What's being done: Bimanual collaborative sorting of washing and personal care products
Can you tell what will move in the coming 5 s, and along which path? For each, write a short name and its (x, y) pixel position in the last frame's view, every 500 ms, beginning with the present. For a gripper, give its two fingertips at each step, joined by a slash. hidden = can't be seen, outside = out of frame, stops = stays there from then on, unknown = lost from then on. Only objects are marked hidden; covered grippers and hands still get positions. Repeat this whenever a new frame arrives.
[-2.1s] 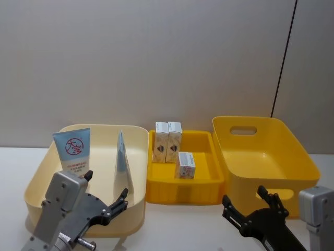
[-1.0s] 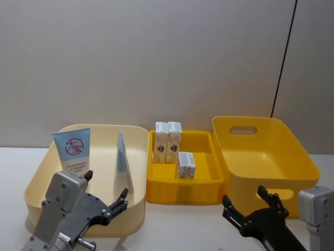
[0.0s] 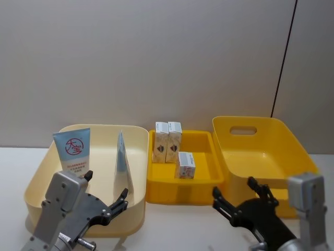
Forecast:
robot's right gripper: (217, 190)/(251, 180) (199, 180)/(233, 170) (199, 168)/(232, 162) (186, 163)/(218, 159) (172, 163)/(203, 158) (176, 160)/(207, 152) (180, 162)/(211, 156) (177, 164)/(208, 160) (173, 161)/(203, 157) (171, 165)/(201, 160) (174, 169)/(200, 165)

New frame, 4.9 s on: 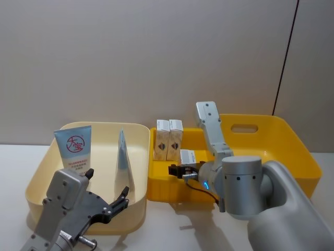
red-and-white patterned carton: (185, 171) (187, 172) (187, 168) (191, 149) (212, 118) (254, 101) (251, 140) (255, 173) (269, 180) stops
robot's left gripper: (91, 171)/(124, 189) (91, 171)/(124, 189) (91, 171)/(124, 189) (91, 171)/(124, 189) (91, 171)/(124, 189) (91, 171)/(124, 189) (91, 171)/(124, 189) (91, 169)/(124, 187) (102, 126)/(135, 145) (114, 107)/(146, 126) (113, 115)/(145, 133)
robot's right gripper: (173, 169)/(201, 165) (179, 169)/(195, 167) (180, 168)/(194, 166) (182, 147)/(196, 145) (200, 112)/(215, 110) (245, 91)/(261, 89) (259, 105)/(281, 102) (252, 121)/(286, 116) (252, 126)/(285, 121) stops

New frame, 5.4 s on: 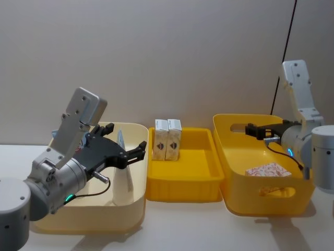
blue-and-white cleanser tube: (123, 172) (123, 172) (123, 172) (123, 172) (121, 172) (116, 170) (114, 170) (114, 166) (121, 138) (125, 115) (126, 100)
robot's left gripper: (113, 125)/(144, 143) (107, 136)/(137, 154) (104, 145)/(133, 160) (104, 149)/(133, 163) (104, 148)/(132, 163) (110, 151)/(126, 160) (113, 153)/(122, 158) (114, 151)/(121, 155) (120, 125)/(128, 130) (127, 94)/(135, 98) (127, 74)/(135, 78)
robot's right gripper: (252, 128)/(285, 123) (252, 128)/(285, 123) (252, 128)/(285, 123) (252, 128)/(285, 123) (252, 128)/(285, 123) (252, 128)/(285, 123) (252, 128)/(285, 123) (252, 128)/(285, 123) (252, 128)/(285, 123) (249, 128)/(282, 123) (232, 129)/(263, 121)

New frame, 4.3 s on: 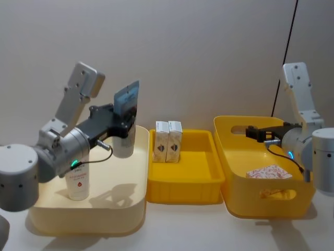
blue-and-white cleanser tube: (125, 121) (126, 106) (127, 90) (126, 93) (124, 92) (123, 89) (125, 89) (130, 90) (132, 91) (134, 92) (135, 91)
robot's left gripper: (125, 107)/(133, 111) (127, 79)/(136, 83) (126, 73)/(134, 77) (123, 76)/(132, 80) (122, 76)/(131, 79) (121, 73)/(130, 76) (122, 75)/(131, 78) (129, 76)/(137, 79) (132, 76)/(141, 80) stops
robot's right gripper: (252, 128)/(285, 123) (239, 128)/(271, 121) (219, 133)/(249, 123) (202, 133)/(230, 121) (176, 127)/(204, 114) (146, 130)/(171, 115) (133, 123)/(157, 105) (125, 120)/(149, 100) (119, 121)/(143, 100) (122, 113)/(142, 96) (125, 109)/(141, 96)

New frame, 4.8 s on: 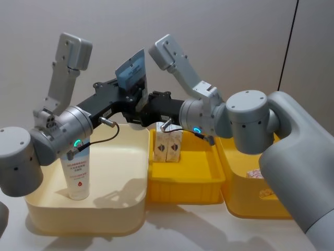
blue-and-white cleanser tube: (135, 91) (136, 90) (137, 89) (138, 88) (171, 79) (209, 71) (244, 76) (264, 98) (267, 125) (258, 140) (251, 151)
robot's left gripper: (133, 77)/(142, 81) (133, 77)/(141, 81) (133, 77)/(142, 81) (127, 74)/(149, 84) (123, 73)/(153, 86) stops
robot's right gripper: (124, 110)/(141, 96) (125, 108)/(140, 96) (126, 107)/(140, 96) (128, 105)/(142, 94) (157, 96)/(171, 86) (198, 86)/(212, 76) (239, 87)/(255, 78) (259, 105)/(274, 96) (259, 130)/(284, 118) (260, 150)/(285, 139) (262, 156)/(287, 145)

